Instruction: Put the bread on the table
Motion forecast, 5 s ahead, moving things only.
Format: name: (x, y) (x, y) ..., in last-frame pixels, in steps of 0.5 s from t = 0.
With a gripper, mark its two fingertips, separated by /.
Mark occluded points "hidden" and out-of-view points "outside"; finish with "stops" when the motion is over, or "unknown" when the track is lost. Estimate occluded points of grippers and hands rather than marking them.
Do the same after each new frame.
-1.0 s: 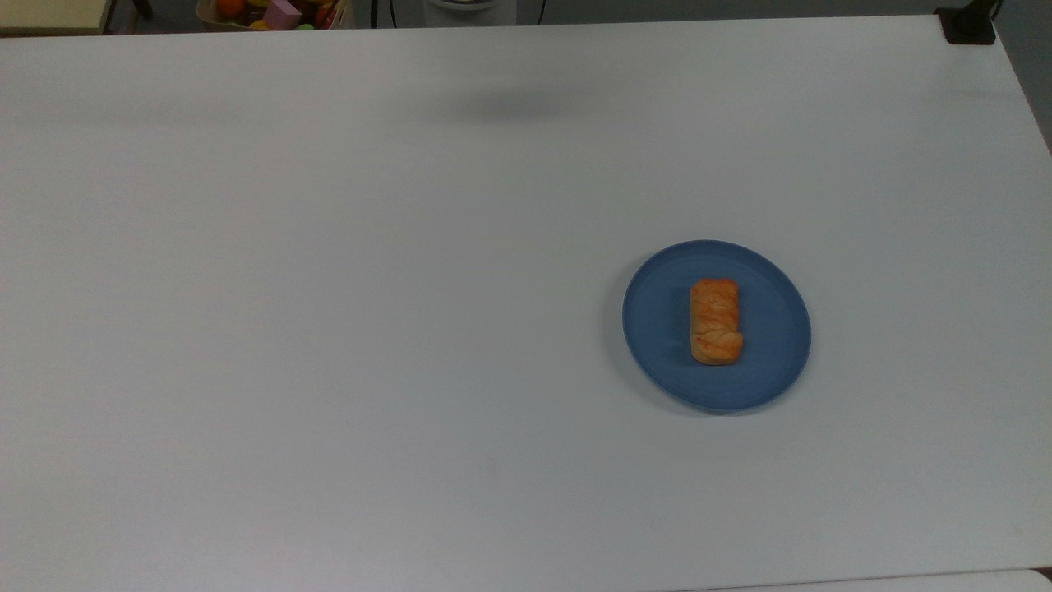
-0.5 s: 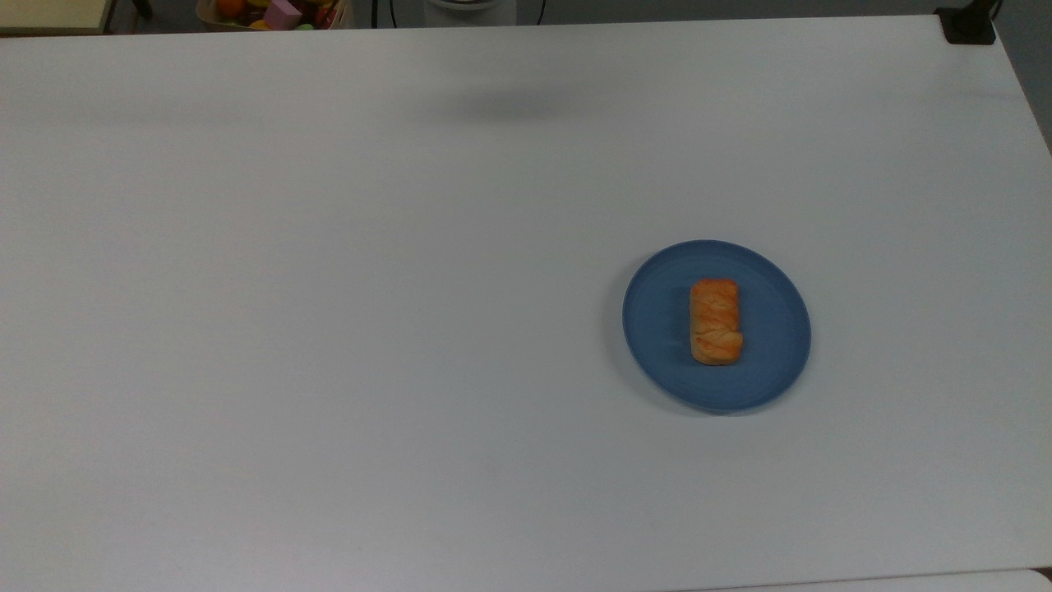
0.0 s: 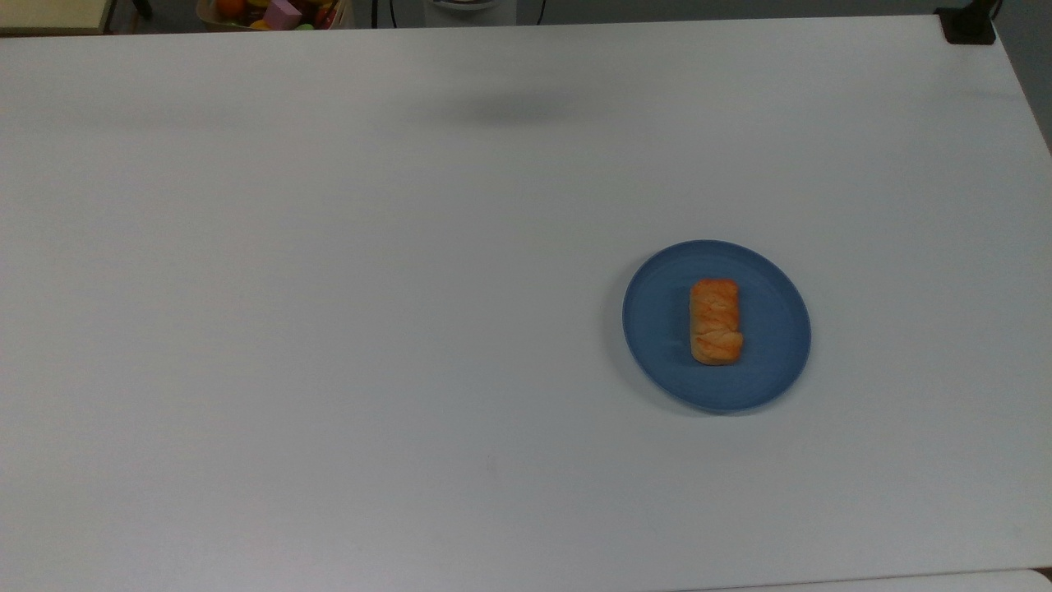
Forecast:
golden bread roll: (715, 322) (715, 322) (715, 322) (715, 322) (715, 322) (715, 322) (717, 323) (724, 321) (729, 301) (704, 265) (644, 234)
gripper: outside (411, 43)/(503, 51) (548, 111)/(639, 118) (662, 199)/(747, 206) (692, 275)/(769, 283) (690, 308)/(763, 314) (695, 320)/(745, 324) (711, 325)/(737, 327) (715, 298)/(744, 300) (699, 259)/(730, 262) (629, 232)/(660, 235)

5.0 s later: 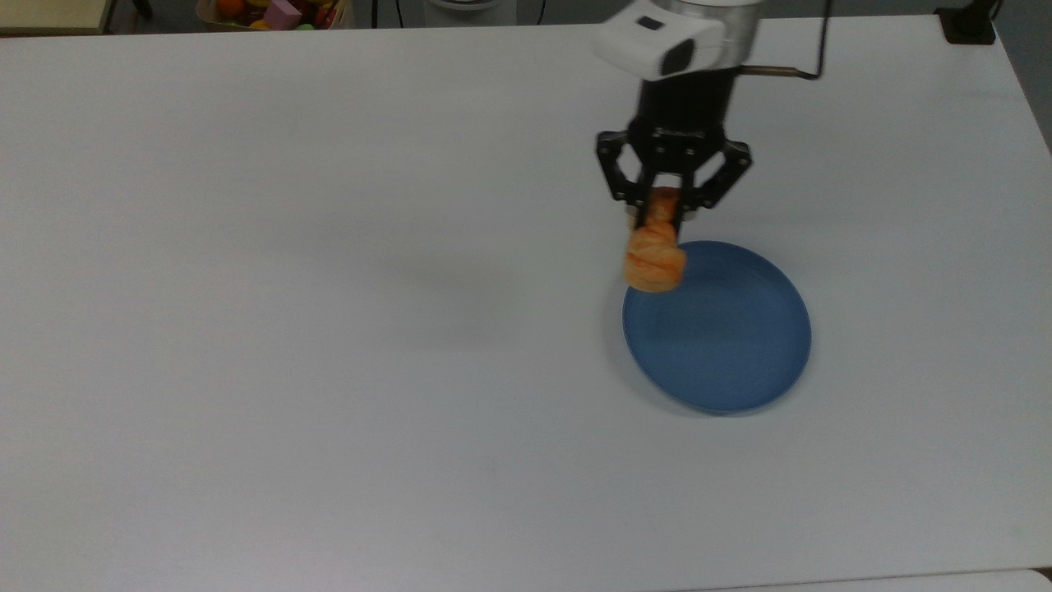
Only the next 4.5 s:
golden bread roll: (656, 240) (472, 142) (288, 91) (182, 77) (147, 102) (150, 133) stops
gripper: (638, 234)/(670, 237) (449, 134)/(481, 133) (263, 82)/(294, 80) (152, 59)/(180, 58) (129, 107)/(156, 109) (133, 126)/(164, 128) (101, 114)/(173, 119) (111, 98)/(191, 99) (299, 105)/(384, 106) (419, 61)/(508, 62)

